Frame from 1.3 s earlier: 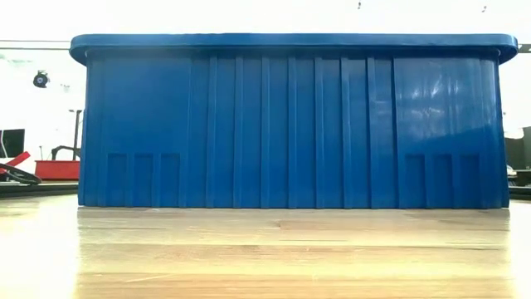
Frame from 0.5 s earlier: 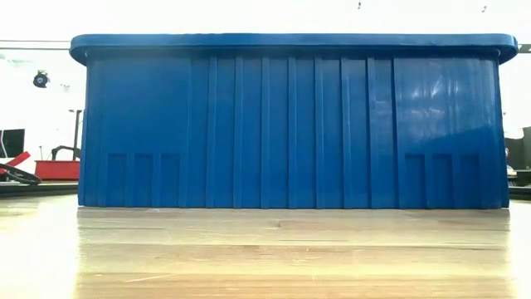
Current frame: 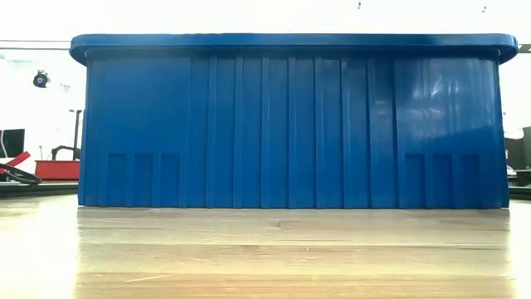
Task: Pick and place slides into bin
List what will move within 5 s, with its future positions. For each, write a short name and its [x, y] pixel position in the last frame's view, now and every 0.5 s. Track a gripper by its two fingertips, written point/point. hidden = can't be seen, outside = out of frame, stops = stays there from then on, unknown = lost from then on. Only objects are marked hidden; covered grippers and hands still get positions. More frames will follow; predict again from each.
black slide sandal: hidden hidden hidden [518, 15] [514, 26] [511, 30] [503, 20] [487, 17] [472, 41] hidden hidden

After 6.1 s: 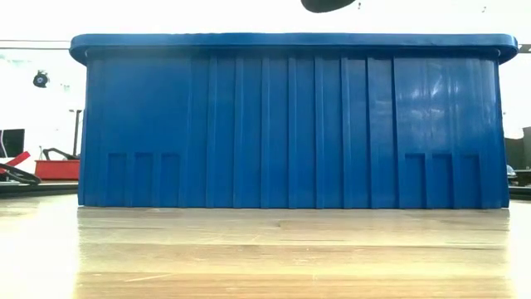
black slide sandal: [329, 2] [329, 2] [329, 2] [326, 3] [324, 4] [321, 6] [322, 7] [330, 11] [333, 15] [312, 22] [310, 41]

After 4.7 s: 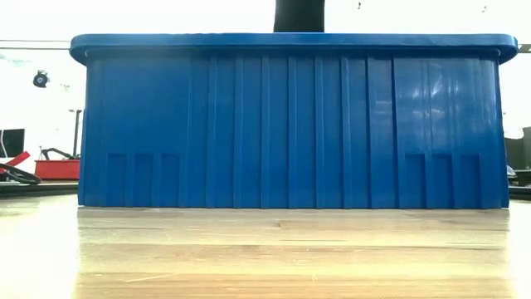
black slide sandal: [299, 25] [317, 51] hidden hidden hidden hidden hidden hidden hidden hidden hidden
right gripper: outside [327, 40]/[335, 43] [340, 71]/[349, 74] [356, 107]/[364, 110] [368, 136]/[377, 137] [376, 151]/[386, 153] [374, 154]/[395, 156] [367, 143]/[389, 145] [360, 117]/[381, 119] [361, 71]/[377, 72] [366, 43]/[376, 40]

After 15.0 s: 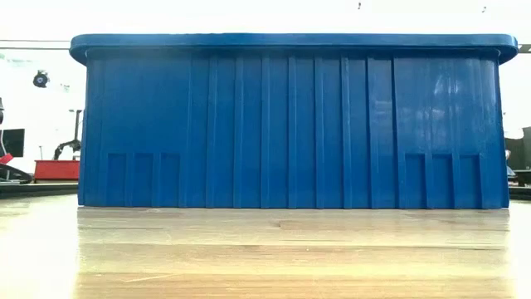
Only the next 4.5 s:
right gripper: outside outside outside outside outside outside [334, 111]/[343, 114] [318, 130]/[328, 132] [312, 120]/[327, 121] [312, 112]/[331, 114]

